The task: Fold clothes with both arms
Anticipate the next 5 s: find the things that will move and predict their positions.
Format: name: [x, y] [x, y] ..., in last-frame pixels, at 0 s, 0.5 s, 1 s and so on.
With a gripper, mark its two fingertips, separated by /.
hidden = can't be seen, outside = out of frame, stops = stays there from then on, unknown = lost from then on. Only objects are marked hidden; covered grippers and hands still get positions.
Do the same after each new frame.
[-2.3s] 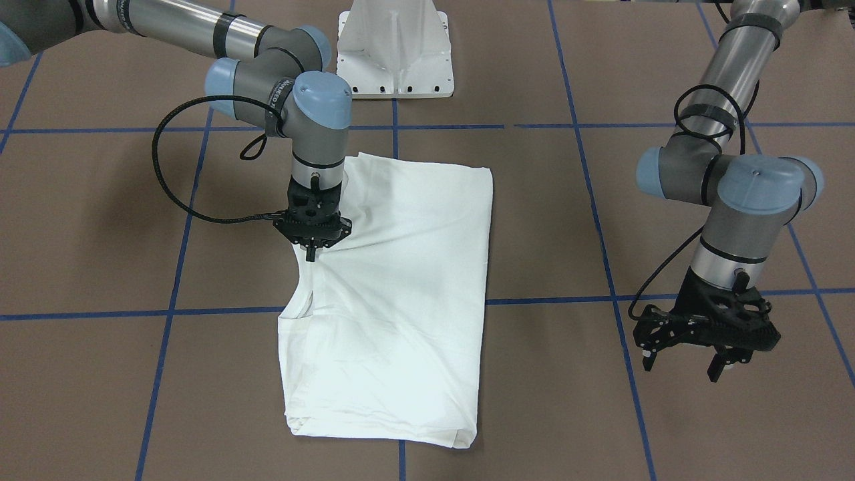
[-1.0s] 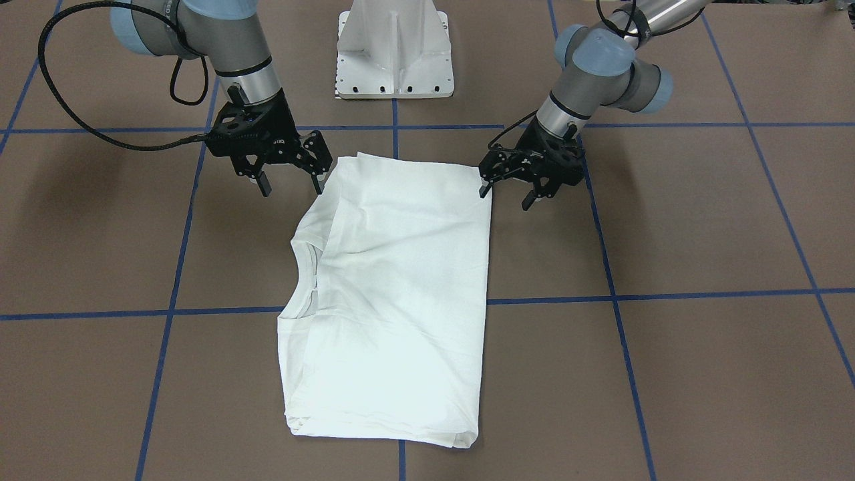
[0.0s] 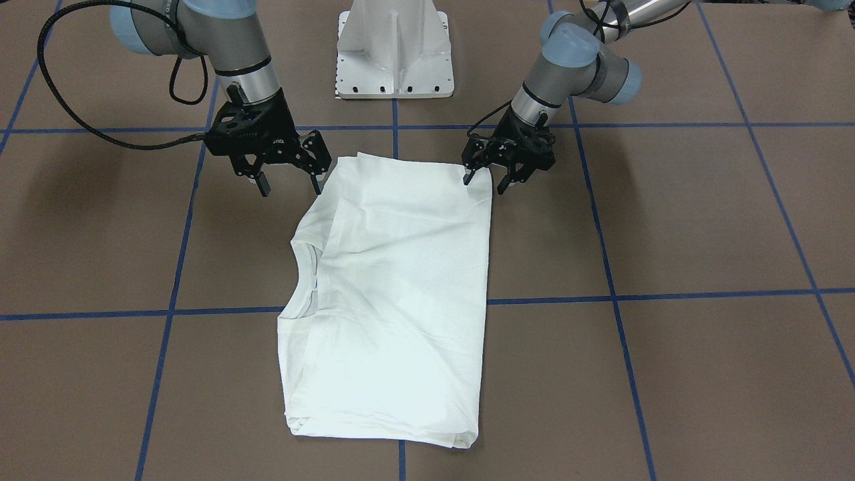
white T-shirt: [389, 303] [389, 303] [389, 303] [389, 303] [389, 303] [389, 303] [389, 303] [389, 303] [389, 303] [389, 279] [389, 246]
robot's left gripper: [497, 193]/[466, 184] [491, 191]/[465, 183] [485, 189]/[466, 183] [473, 185]/[473, 185] [472, 185]/[471, 185] [470, 182]/[469, 182] [470, 179]/[469, 179] [471, 179]/[470, 179] [471, 179]/[470, 179] [466, 170]/[465, 169] [460, 113]/[459, 113]
robot's right gripper: [318, 193]/[270, 195] [318, 193]/[270, 195] [318, 193]/[269, 195] [328, 186]/[284, 182] [339, 172]/[307, 156] [352, 167]/[327, 147] [365, 174]/[342, 153] [371, 175]/[350, 157] [373, 171]/[361, 160] [356, 170]/[355, 169] [337, 114]/[335, 112]

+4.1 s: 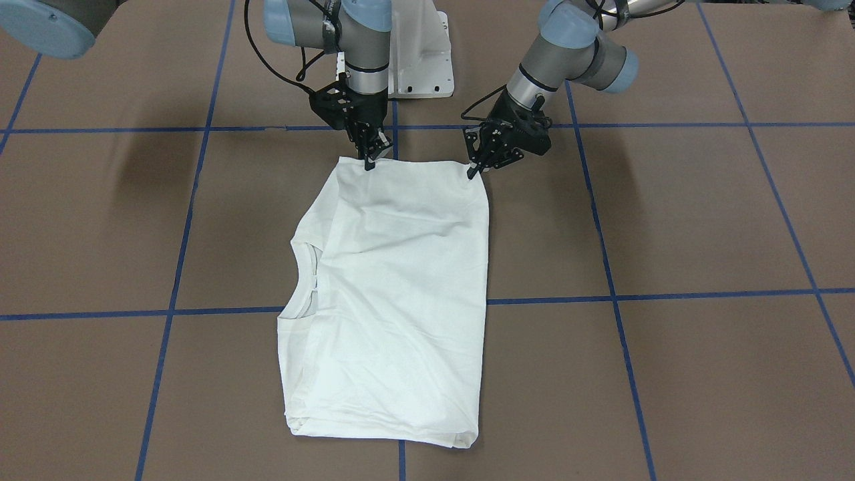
white T-shirt: [389, 303] [389, 270] [389, 237] [389, 204] [389, 228] [389, 253] [398, 279] [404, 283] stops
robot's left gripper: [470, 179]/[469, 179] [463, 157]/[462, 157] [461, 96]/[460, 96] [455, 103]/[454, 103] [459, 163]/[458, 163] [466, 220]/[465, 220] [477, 288]/[475, 288] [508, 311]/[481, 307] [558, 315]/[505, 300] [574, 320]/[520, 303] [574, 320]/[521, 303]
robot's right gripper: [370, 171]/[362, 164] [349, 163]/[347, 161] [335, 92]/[333, 91] [335, 84]/[333, 83] [338, 160]/[335, 159] [345, 225]/[342, 223] [339, 275]/[335, 272] [355, 299]/[324, 281] [388, 288]/[345, 267] [404, 302]/[361, 280] [357, 342]/[313, 320]

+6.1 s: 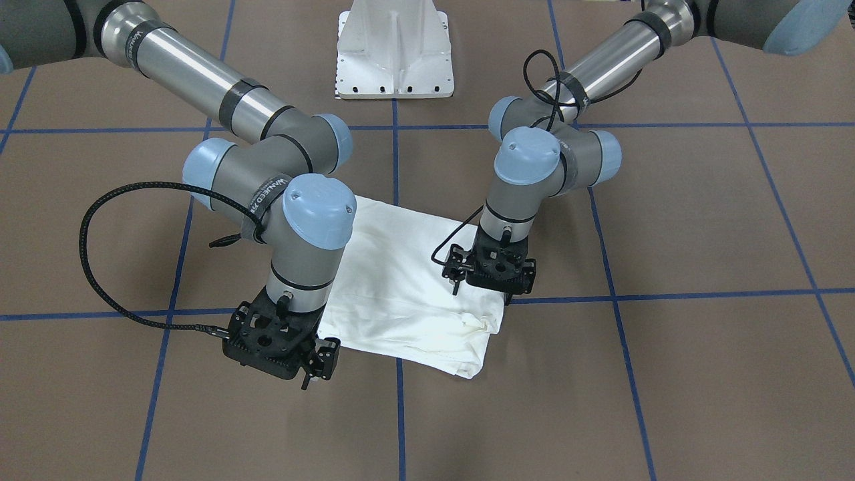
robot's left gripper: [505, 303]/[458, 293] [516, 358]/[465, 353] [559, 400]/[504, 399] [590, 352]/[531, 342] [753, 290]/[686, 267] outside outside outside stops
robot's right gripper: [302, 384]/[248, 362] [295, 381]/[240, 360] [288, 378]/[234, 358] [248, 354]/[188, 345] [85, 297]/[10, 302] outside outside outside stops

